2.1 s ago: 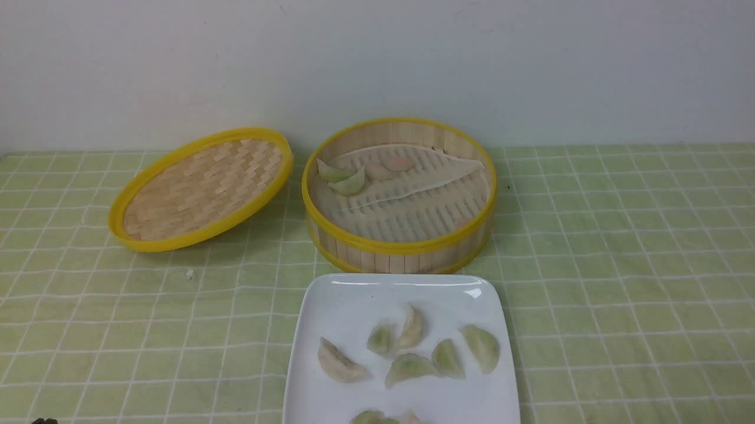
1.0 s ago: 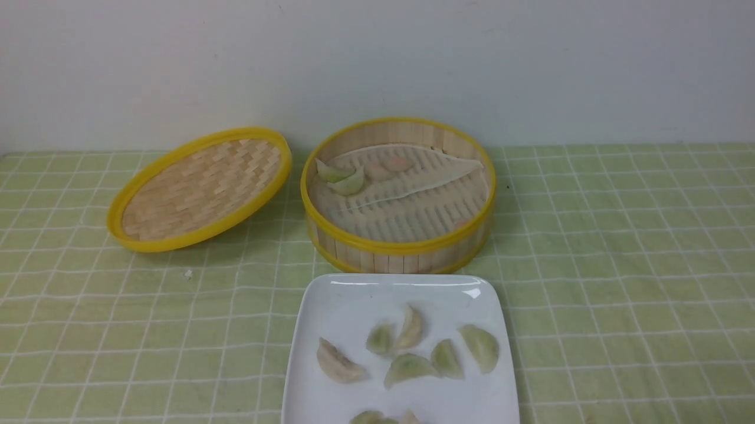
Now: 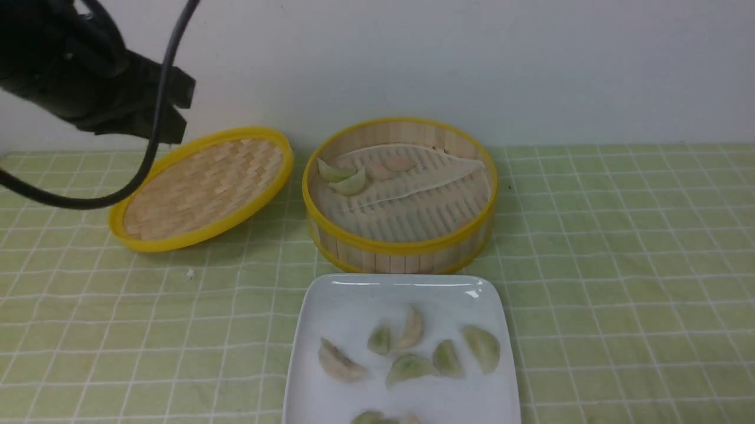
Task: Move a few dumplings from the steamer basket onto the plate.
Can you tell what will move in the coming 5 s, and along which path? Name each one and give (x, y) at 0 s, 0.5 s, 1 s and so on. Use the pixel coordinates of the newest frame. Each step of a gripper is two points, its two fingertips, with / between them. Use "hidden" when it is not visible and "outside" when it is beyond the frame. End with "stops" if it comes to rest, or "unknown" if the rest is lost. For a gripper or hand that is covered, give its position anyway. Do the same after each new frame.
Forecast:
green dumpling: (349, 183) (349, 183) hidden hidden (356, 177) hidden hidden (340, 326) stops
robot's left gripper: (180, 133)/(180, 133) (311, 134)/(311, 134) (338, 166)/(347, 170) (339, 178)/(360, 193) (338, 167)/(352, 174) (331, 168)/(349, 174) (341, 317)/(355, 327) (334, 195)/(354, 208) (361, 147)/(363, 149) (336, 148)/(361, 171) (335, 171)/(354, 182)

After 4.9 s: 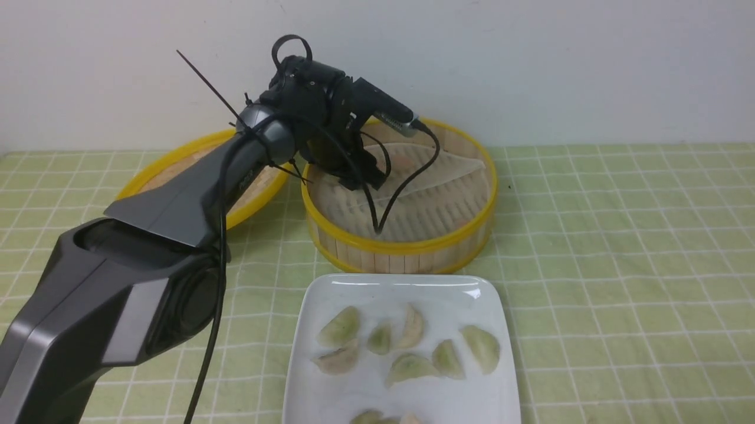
green dumpling: hidden hidden (373, 92) (373, 208) (375, 301) (382, 297) stops
robot's left gripper: (335, 167)/(357, 183) (332, 172)/(344, 178) (355, 92)/(369, 97) (354, 291)/(368, 300) (358, 277)/(388, 300) (357, 208)/(358, 209) (228, 206)/(228, 206) (117, 336)/(117, 336) (120, 351)/(120, 351) (40, 404)/(40, 404) outside

